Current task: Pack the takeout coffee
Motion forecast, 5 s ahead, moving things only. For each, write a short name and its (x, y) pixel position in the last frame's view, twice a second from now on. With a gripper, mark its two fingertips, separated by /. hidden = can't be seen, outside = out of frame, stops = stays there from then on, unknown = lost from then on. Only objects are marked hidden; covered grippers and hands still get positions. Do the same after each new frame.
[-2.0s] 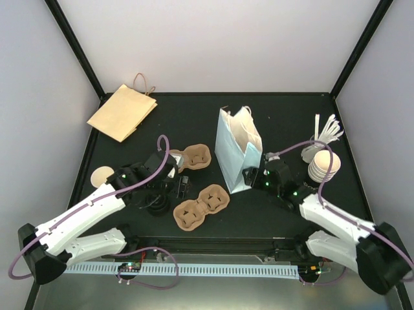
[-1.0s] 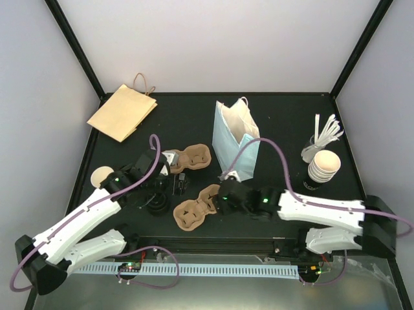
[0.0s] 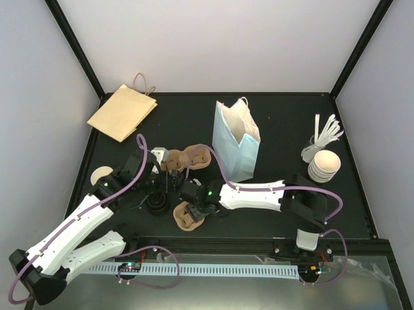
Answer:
brown pulp cup carrier: (201, 207) (199, 208) (199, 207) (199, 207) (199, 207) (199, 207) (197, 199) (206, 187) (233, 140) (265, 105) (276, 105)
left gripper: (183, 174)/(182, 189) (182, 174)/(182, 188) (182, 174)/(181, 188) (182, 174)/(181, 188) (181, 173)/(180, 187) (180, 172)/(180, 186) (178, 169)/(178, 182) (179, 165)/(179, 174) (198, 151)/(198, 155) (234, 139)/(234, 142) (241, 126)/(241, 131)
right gripper: (187, 208)/(193, 218) (188, 207)/(194, 217) (190, 204)/(196, 214) (190, 204)/(196, 213) (186, 208)/(192, 218) (186, 208)/(192, 216) (190, 199)/(195, 206) (201, 186)/(205, 192) (230, 142)/(232, 147) (260, 108)/(261, 112) (272, 106)/(273, 111)

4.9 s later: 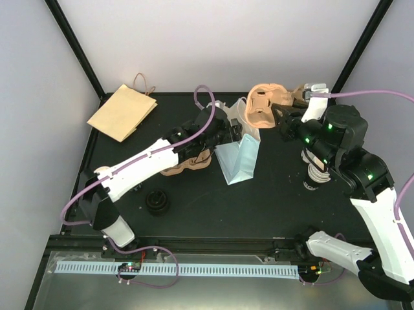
light blue paper bag: (235, 141) (235, 141) (232, 142) (231, 143) (233, 145) (234, 145) (231, 145) (227, 151) (223, 164) (226, 167) (231, 163)
brown pulp cup carrier: (276, 105) (278, 107) (278, 109) (274, 114) (274, 115) (273, 116) (273, 117) (274, 121) (257, 144) (237, 146) (234, 151)
left gripper: (242, 127)/(242, 132) (234, 125)/(234, 129) (220, 121)/(220, 125) (213, 118)/(213, 122) (218, 119)/(218, 123) (226, 128)/(225, 131) (226, 133)/(225, 137) (217, 140)/(216, 143) (207, 157)/(204, 160) (207, 158)/(204, 161) (209, 155)/(207, 158)
right gripper: (272, 106)/(273, 110) (272, 108)/(274, 112) (272, 110)/(273, 114) (269, 115)/(270, 119) (268, 116)/(269, 120) (267, 116)/(269, 121) (267, 118)/(268, 122) (268, 123)/(269, 127) (253, 145)/(254, 148) (239, 145)/(240, 148) (235, 150)/(236, 152)

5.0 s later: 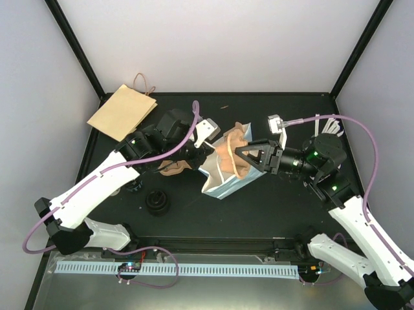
light blue paper bag: (231, 163) (231, 160) (230, 162) (231, 166) (234, 174) (234, 178) (233, 180) (231, 181) (229, 180) (226, 178) (224, 175)
brown pulp cup carrier: (234, 151) (238, 165) (238, 169) (237, 171) (235, 173) (233, 176) (231, 180) (230, 184) (228, 185) (227, 184) (223, 180)
left gripper: (210, 155)/(207, 158) (211, 152)/(208, 155) (211, 152)/(208, 155) (212, 155)/(209, 158) (214, 160)/(211, 163) (215, 163)/(212, 166) (215, 164)/(213, 166) (215, 164)/(213, 167) (215, 165)/(212, 167) (213, 165)/(211, 167) (212, 163)/(209, 166)
right gripper: (235, 150)/(235, 152) (240, 162)/(241, 164) (239, 166)/(240, 168) (239, 168)/(239, 171) (237, 169)/(238, 172) (237, 171)/(238, 174) (236, 173)/(238, 177) (236, 174)/(238, 179) (235, 176)/(238, 181) (235, 179)/(238, 183) (237, 189)/(240, 193)

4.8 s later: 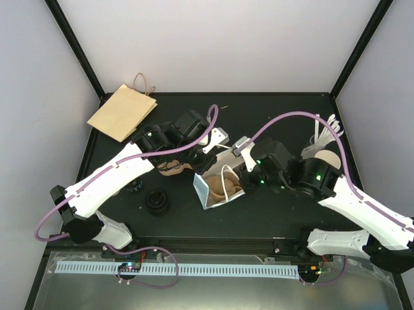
light blue paper bag: (224, 177) (223, 171) (226, 168) (235, 165) (243, 165) (244, 166) (246, 168) (245, 169) (227, 167) stops
brown pulp cup carrier: (226, 183) (218, 174) (222, 166) (227, 160) (237, 160) (240, 161) (242, 164) (240, 165) (224, 161) stops
brown pulp cup carrier: (184, 160) (184, 160) (184, 160) (184, 160) (184, 160) (184, 162) (184, 162) (181, 163) (171, 165) stops
left gripper: (212, 165)/(210, 167) (210, 160)/(208, 163) (210, 157)/(208, 159) (215, 156)/(213, 158) (224, 156)/(222, 159) (232, 160)/(229, 163) (230, 163)/(227, 166) (221, 165)/(218, 168) (204, 165)/(201, 167) (213, 170)/(211, 172) (211, 167)/(209, 169)
right gripper: (235, 180)/(238, 185) (241, 208)/(244, 211) (248, 214)/(250, 217) (248, 210)/(250, 214) (245, 221)/(247, 225) (250, 220)/(252, 223) (245, 218)/(247, 222) (233, 217)/(235, 221) (224, 218)/(226, 222) (240, 217)/(243, 222) (245, 203)/(249, 215)

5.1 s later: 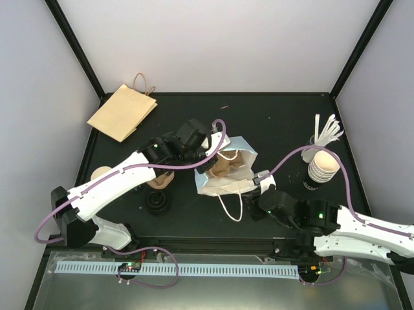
light blue paper bag: (226, 169) (226, 169) (226, 169) (225, 170) (225, 172) (227, 173) (227, 175) (224, 176) (224, 177) (225, 179) (221, 180)
right gripper: (246, 200)/(250, 213) (236, 200)/(241, 210) (226, 194)/(232, 204) (230, 193)/(234, 206) (226, 188)/(228, 200) (219, 183)/(221, 195) (217, 179)/(218, 191) (213, 176)/(215, 187) (213, 174)/(215, 185) (210, 175)/(212, 185) (207, 176)/(209, 184)

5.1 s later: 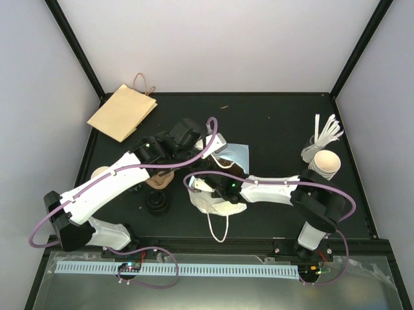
light blue paper bag: (220, 180) (226, 181) (227, 181) (228, 185) (226, 185) (224, 185) (223, 185) stops
left gripper: (208, 167)/(205, 170) (210, 169)/(208, 171) (211, 171)/(208, 174) (210, 172)/(207, 175) (208, 174)/(205, 176) (206, 175)/(203, 178) (204, 176)/(202, 179) (205, 176)/(202, 179) (207, 174)/(204, 177) stops
right gripper: (206, 176)/(208, 184) (212, 174)/(214, 183) (220, 176)/(220, 187) (215, 179)/(216, 191) (214, 179)/(216, 191) (216, 178)/(217, 191) (217, 177)/(218, 190) (217, 177)/(218, 191) (212, 183)/(215, 196) (207, 188)/(212, 197) (206, 189)/(209, 198)

